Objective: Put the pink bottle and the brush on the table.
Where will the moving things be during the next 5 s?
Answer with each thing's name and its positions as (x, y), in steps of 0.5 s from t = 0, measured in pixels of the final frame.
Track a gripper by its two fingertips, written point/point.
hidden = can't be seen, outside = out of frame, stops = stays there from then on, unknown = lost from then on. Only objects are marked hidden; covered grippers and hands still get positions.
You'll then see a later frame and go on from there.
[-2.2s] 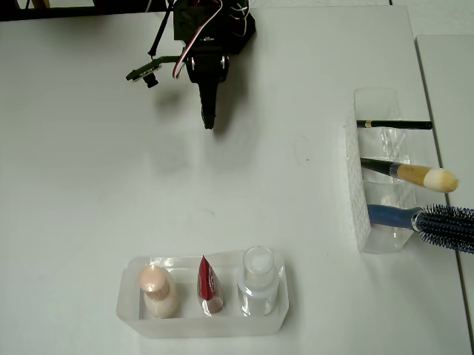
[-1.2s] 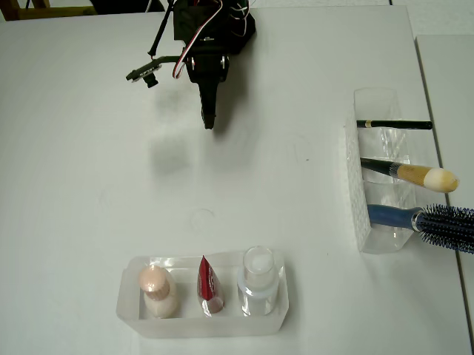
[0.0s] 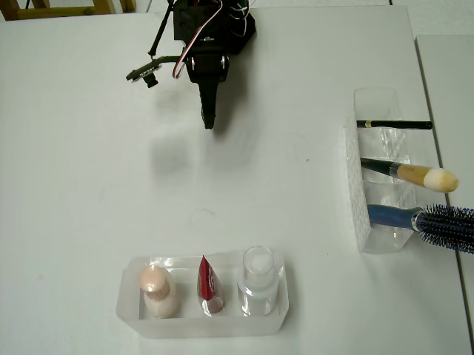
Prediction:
gripper: (208, 128)/(208, 128) (208, 128)/(208, 128) (208, 128)/(208, 128) (208, 128)/(208, 128) (208, 128)/(208, 128) (208, 128)/(208, 128) (208, 128)/(208, 128) (207, 128)/(207, 128) (199, 121)/(199, 121) (195, 120)/(195, 120) (193, 141)/(193, 141)

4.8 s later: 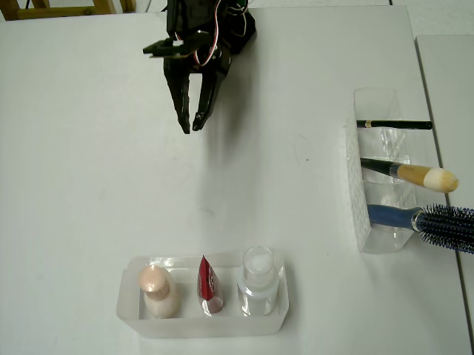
gripper: (193, 134)/(193, 134) (192, 149)/(192, 149) (182, 168)/(182, 168) (158, 193)/(158, 193) (145, 211)/(155, 212) (135, 231)/(166, 237) (130, 253)/(171, 261) (125, 273)/(172, 281) (122, 289)/(172, 298) (131, 301)/(182, 309) (128, 304)/(172, 312)

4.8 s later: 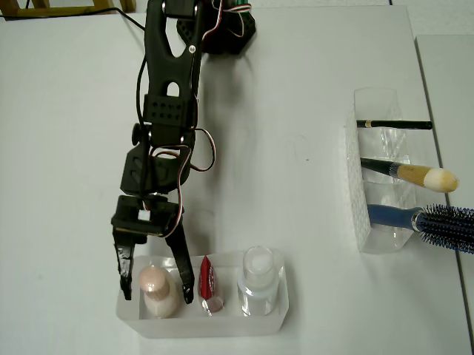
pink nail polish bottle: (159, 293) (156, 293) (151, 291) (146, 286) (145, 272) (149, 243) (153, 214) (143, 171) (116, 129) (87, 104) (67, 83)
gripper: (128, 303)/(177, 311) (122, 306)/(157, 313) (126, 308)/(148, 312) (130, 308)/(143, 310) (123, 298)/(137, 300) (127, 278)/(142, 280) (136, 237)/(151, 238) (138, 181)/(152, 183) (97, 141)/(109, 146) (59, 110)/(68, 116) (38, 88)/(45, 95)

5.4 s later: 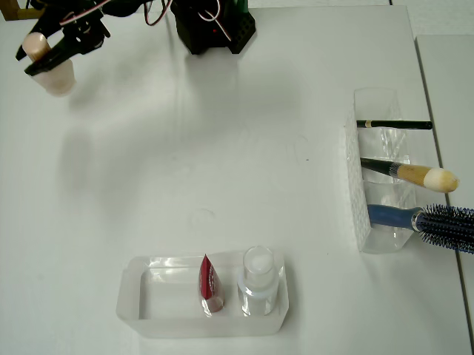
pink nail polish bottle: (51, 67) (44, 67) (47, 75) (56, 84) (61, 85) (64, 86) (63, 86) (61, 87) stops
gripper: (17, 59)/(21, 68) (11, 60)/(15, 68) (22, 71)/(25, 78) (21, 72)/(25, 80) (28, 76)/(32, 84) (30, 75)/(34, 83) (31, 77)/(35, 85) (29, 79)/(33, 86) (24, 72)/(29, 83) (23, 71)/(35, 95) (30, 71)/(48, 108)

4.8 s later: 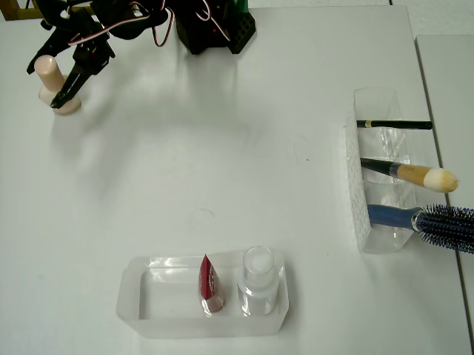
gripper: (28, 71)/(44, 104) (33, 73)/(54, 113) (26, 65)/(50, 108) (19, 52)/(48, 95) (51, 86)/(96, 119) (139, 123)/(197, 134) (228, 139)/(290, 131) (309, 164)/(354, 145) (370, 176)/(407, 151) (402, 186)/(433, 159) (409, 200)/(436, 176)

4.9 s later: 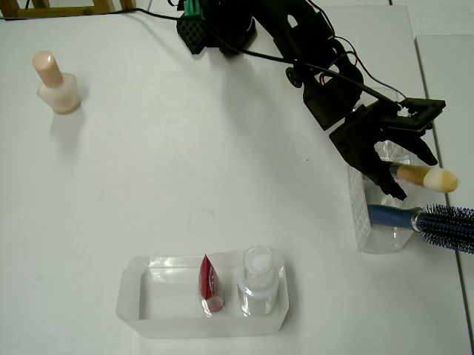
makeup brush with yellow bristles: (412, 173) (412, 173) (410, 174) (410, 172) (412, 167) (404, 155) (401, 123) (358, 97) (242, 98) (174, 93) (133, 97)
gripper: (409, 198)/(439, 172) (415, 195)/(435, 176) (416, 198)/(430, 186) (420, 195)/(428, 188) (421, 194)/(425, 190) (415, 180)/(418, 178) (423, 138)/(426, 136) (376, 121)/(379, 119) (236, 135)/(240, 135) (170, 118)/(173, 118) (123, 121)/(126, 121)

